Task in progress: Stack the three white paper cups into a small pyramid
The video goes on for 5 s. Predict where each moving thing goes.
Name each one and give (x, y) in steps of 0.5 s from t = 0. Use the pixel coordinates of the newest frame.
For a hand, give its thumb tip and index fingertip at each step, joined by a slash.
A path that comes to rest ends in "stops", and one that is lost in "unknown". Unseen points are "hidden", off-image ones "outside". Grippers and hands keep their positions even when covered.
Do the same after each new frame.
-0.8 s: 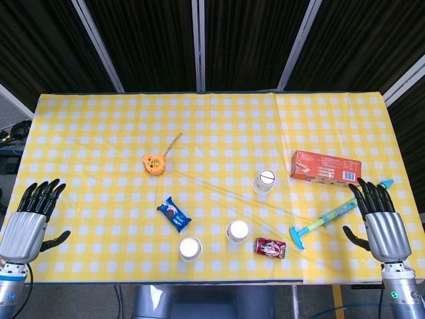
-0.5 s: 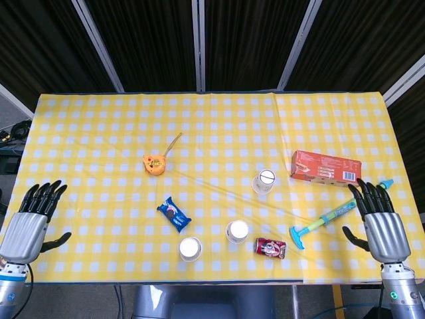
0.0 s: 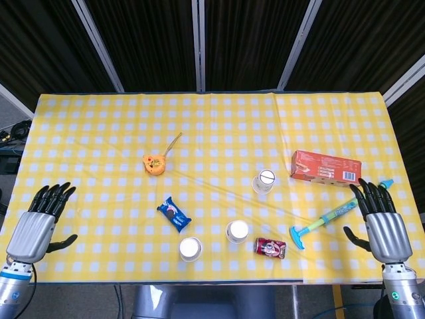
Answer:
white paper cup: (191, 249) (191, 249) (191, 249) (191, 249) (191, 249) (202, 240) (214, 231) (217, 230) stops
left robot hand: (77, 235)/(75, 187) (121, 242)/(133, 204) (159, 250)/(180, 221) (179, 256)/(201, 233) (184, 257)/(202, 238) (195, 248)/(211, 231) (207, 240)/(223, 223) (212, 240)/(231, 219) (199, 233)/(220, 204) (142, 224)/(154, 185) (84, 223)/(82, 178)
right robot hand: (345, 227)/(350, 184) (349, 226)/(357, 182) (355, 224)/(367, 180) (363, 221)/(379, 177) (369, 221)/(386, 176) (370, 220)/(388, 176) (369, 220)/(387, 176) (368, 220)/(386, 176) (366, 221)/(382, 177) (350, 218)/(360, 174) (308, 210)/(307, 170)

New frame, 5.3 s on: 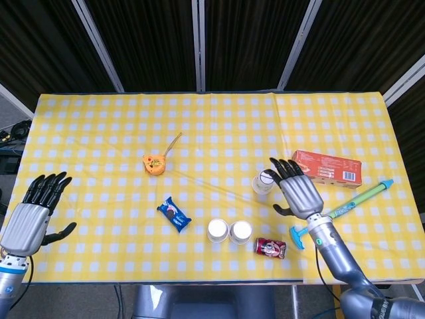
white paper cup with black line: (264, 182) (264, 182) (264, 182) (260, 182) (241, 184) (207, 207) (220, 226) (230, 229) stops
right robot hand: (274, 205)/(265, 171) (254, 197)/(244, 168) (266, 190)/(259, 163) (266, 188)/(260, 165) (249, 192)/(242, 168) (219, 217)/(207, 193) (231, 236)/(217, 212) (241, 238)/(228, 214) (242, 236)/(228, 212) (244, 235)/(228, 208) (267, 223)/(251, 186)

